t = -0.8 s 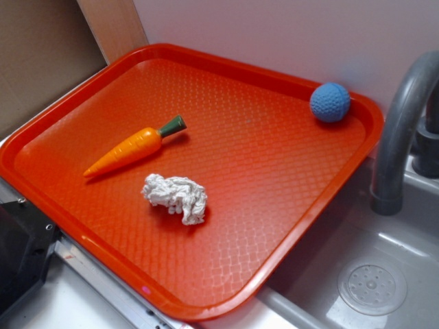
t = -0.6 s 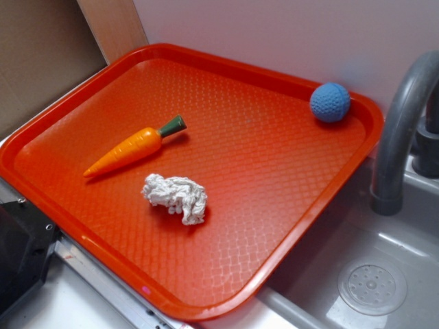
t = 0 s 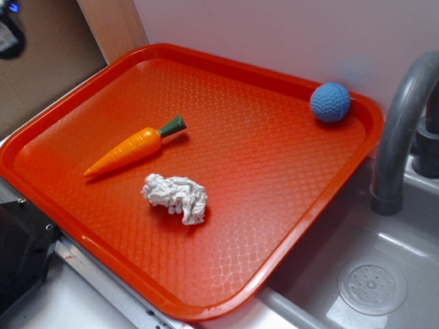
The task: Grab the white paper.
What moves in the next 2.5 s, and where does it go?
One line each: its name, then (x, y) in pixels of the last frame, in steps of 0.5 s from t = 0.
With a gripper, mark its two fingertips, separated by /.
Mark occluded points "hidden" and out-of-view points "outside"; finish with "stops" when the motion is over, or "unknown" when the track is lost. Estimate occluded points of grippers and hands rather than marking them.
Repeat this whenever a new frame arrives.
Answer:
crumpled white paper: (176, 196) (176, 196) (176, 196) (176, 196) (179, 196) (171, 167)
robot's right gripper: (20, 9)/(27, 35) (139, 58)/(116, 103) (176, 123)/(139, 164) (193, 166)/(159, 209) (193, 178)/(165, 216) (178, 162)/(164, 194)

